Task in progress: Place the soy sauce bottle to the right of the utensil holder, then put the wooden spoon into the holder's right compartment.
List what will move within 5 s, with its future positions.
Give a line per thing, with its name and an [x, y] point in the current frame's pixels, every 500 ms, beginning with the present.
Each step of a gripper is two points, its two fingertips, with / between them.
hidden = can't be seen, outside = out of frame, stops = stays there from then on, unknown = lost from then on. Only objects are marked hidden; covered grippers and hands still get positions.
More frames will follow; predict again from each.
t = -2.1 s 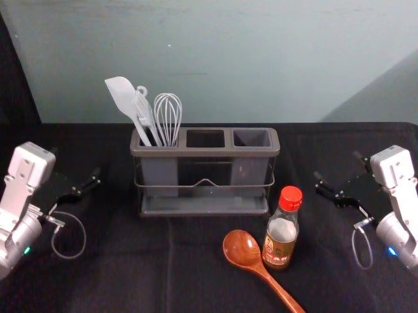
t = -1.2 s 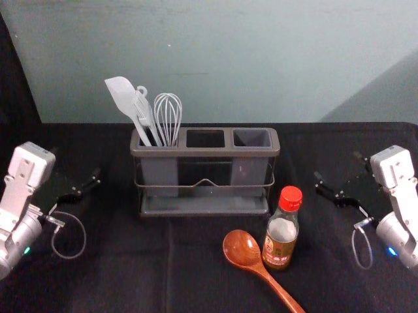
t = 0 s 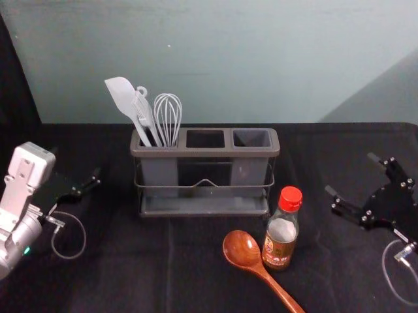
soy sauce bottle with red cap: [281, 231] [281, 231] [281, 231] [281, 231] [281, 231] [281, 231] [281, 231] [310, 216] [333, 199] [309, 184] [297, 167]
robot's right gripper: [328, 189]/[368, 157] [322, 189]/[363, 154] [289, 202]/[323, 169] [265, 215]/[296, 184] [265, 209]/[297, 179] [264, 209]/[296, 180] [270, 202]/[287, 186] [307, 181]/[320, 171] [334, 166]/[348, 158] [308, 155]/[322, 147] [298, 133]/[311, 126]

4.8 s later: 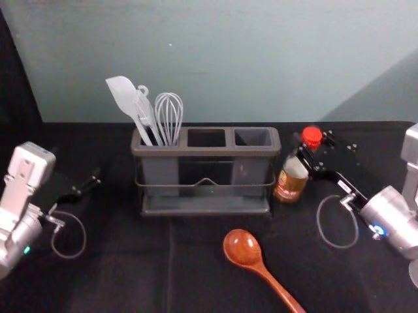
soy sauce bottle with red cap: [297, 168] [298, 167] [293, 174] [288, 173] stops
robot's right gripper: [296, 136]/[309, 129] [299, 135]/[312, 128] [292, 142]/[304, 135] [302, 131]/[335, 113] [245, 203]/[278, 173] [227, 219]/[259, 188] [228, 230]/[258, 199] [240, 276]/[269, 244] [228, 265]/[260, 240] [225, 265]/[257, 240] [223, 266]/[255, 241]

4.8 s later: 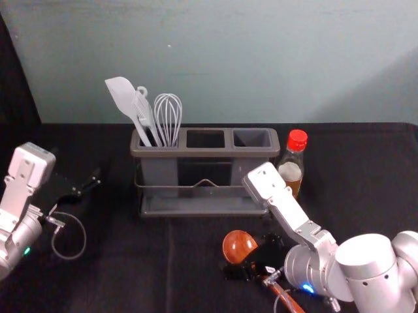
wooden spoon: [259, 268] [263, 266] [269, 258] [284, 226] [298, 194] [304, 181] [312, 151] [315, 135] [307, 95] [285, 78] [260, 68]
robot's right gripper: [223, 266]/[255, 240] [224, 265]/[254, 241] [234, 258]/[260, 231] [244, 209]/[274, 174] [270, 168]/[311, 137] [269, 168]/[310, 137] [278, 140]/[324, 109] [285, 116]/[335, 86] [284, 93]/[323, 55] [248, 39]/[287, 16] [231, 40]/[270, 26]

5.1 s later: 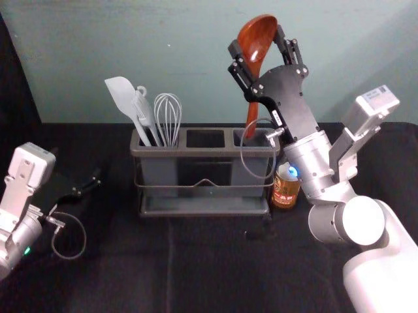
wooden spoon: [255, 66] [258, 92] [257, 112] [249, 122] [242, 133] [237, 139] stops
robot's right gripper: [234, 42]/[273, 28] [240, 69]/[277, 56] [242, 85]/[283, 71] [253, 62]/[300, 50] [319, 43]/[370, 38] [366, 96]/outside [357, 162]/[401, 147] [337, 168]/[378, 153] [333, 165]/[374, 152] stops

